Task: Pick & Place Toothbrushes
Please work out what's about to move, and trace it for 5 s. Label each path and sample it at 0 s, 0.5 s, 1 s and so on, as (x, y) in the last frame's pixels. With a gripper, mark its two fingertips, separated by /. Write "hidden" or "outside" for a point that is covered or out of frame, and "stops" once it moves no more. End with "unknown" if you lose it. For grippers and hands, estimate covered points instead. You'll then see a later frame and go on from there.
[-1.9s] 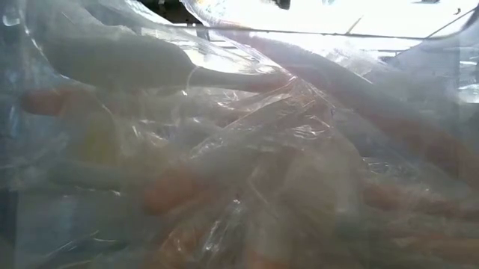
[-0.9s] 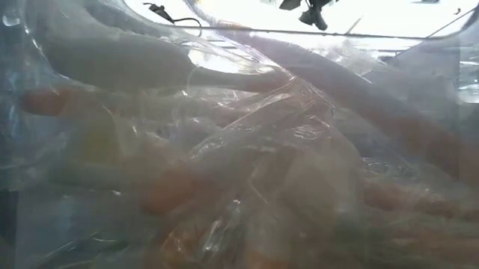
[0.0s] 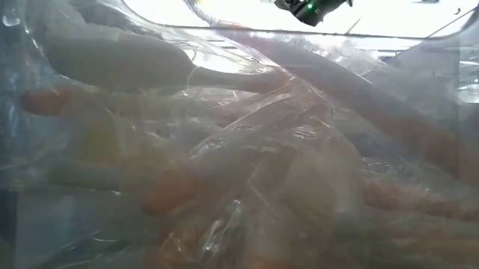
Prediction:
robot's left gripper: (157, 120)/(158, 120) (161, 138)/(161, 138) (163, 140)/(165, 140) (162, 136)/(167, 135) (167, 116)/(172, 114) (150, 88)/(151, 86) (147, 78)/(147, 75) (134, 90)/(131, 87) (116, 128)/(110, 126) (125, 150)/(119, 149) (104, 172)/(97, 171)
robot's right gripper: (268, 45)/(278, 55) (271, 48)/(282, 57) (272, 49)/(282, 57) (272, 49)/(282, 57) (270, 47)/(280, 57) (270, 45)/(277, 56) (266, 32)/(271, 47) (266, 33)/(271, 48) stops

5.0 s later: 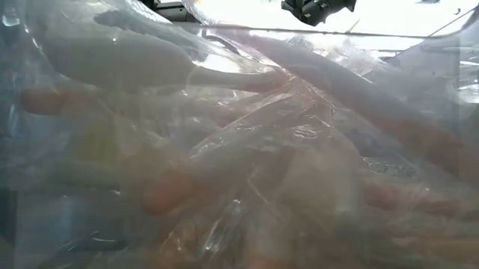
robot's left gripper: (104, 173)/(97, 172) (105, 174)/(104, 174) (76, 171)/(75, 171) (95, 144)/(95, 144) (135, 96)/(135, 96) (152, 82)/(152, 82) (173, 87)/(173, 87) (173, 90)/(173, 90) (180, 90)/(180, 90) (184, 90)/(184, 90) (185, 89)/(185, 89)
robot's right gripper: (268, 35)/(273, 50) (268, 38)/(274, 52) (268, 38)/(274, 52) (268, 38)/(274, 52) (268, 37)/(274, 52) (268, 38)/(274, 52) (268, 38)/(274, 52) (268, 38)/(274, 52) (268, 39)/(275, 53) (271, 48)/(274, 53) (267, 41)/(267, 41)

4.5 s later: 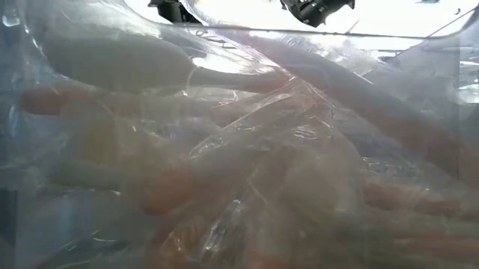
robot's left gripper: (184, 90)/(184, 90) (185, 89)/(185, 89) (185, 97)/(185, 97) (170, 127)/(170, 127) stops
robot's right gripper: (271, 48)/(274, 53) (267, 41)/(267, 41) stops

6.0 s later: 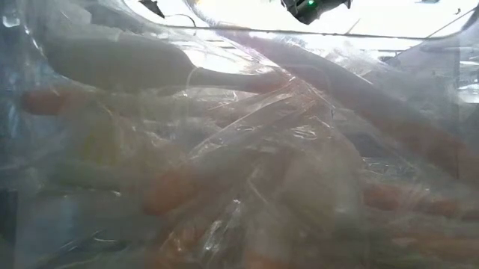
robot's left gripper: (162, 100)/(164, 99) (161, 87)/(163, 85) (162, 86)/(164, 85) (164, 85)/(166, 83) (163, 85)/(166, 84) (156, 82)/(159, 78) (128, 76)/(133, 73) (101, 83)/(108, 81) (98, 91)/(106, 90) (63, 113)/(90, 115) (34, 111)/(51, 114)

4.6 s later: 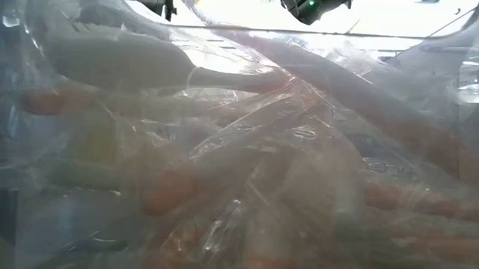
robot's left gripper: (59, 116)/(85, 119) (23, 109)/(37, 112) (26, 91)/(26, 91) (54, 121)/(54, 121) (38, 143)/(51, 142) (43, 168)/(70, 167) (49, 182)/(76, 181) (66, 181)/(69, 180) (114, 150)/(114, 150) (143, 86)/(143, 86) (183, 15)/(183, 15)
robot's right gripper: (268, 43)/(268, 43) (267, 43)/(267, 43) (267, 43)/(267, 43) (267, 43)/(267, 43) (267, 43)/(267, 43) (268, 53)/(268, 53) (266, 52)/(266, 52) (266, 51)/(266, 51) (266, 51)/(266, 51) (266, 51)/(266, 51) (262, 45)/(262, 45)

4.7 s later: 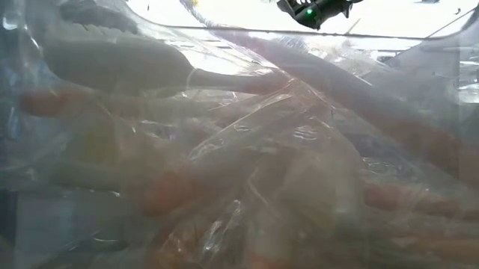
robot's left gripper: (157, 61)/(157, 61) (189, 14)/(189, 13) (211, 27)/(211, 27) (213, 15)/(213, 15) (214, 13)/(214, 13) stops
robot's right gripper: (265, 50)/(265, 50) (258, 41)/(258, 41) (250, 31)/(250, 31) (251, 32)/(251, 32) (241, 20)/(241, 20) (229, 37)/(230, 40) (226, 22)/(227, 35) (225, 21)/(226, 34) (225, 21)/(226, 33) (215, 30)/(217, 42) (213, 23)/(214, 34)

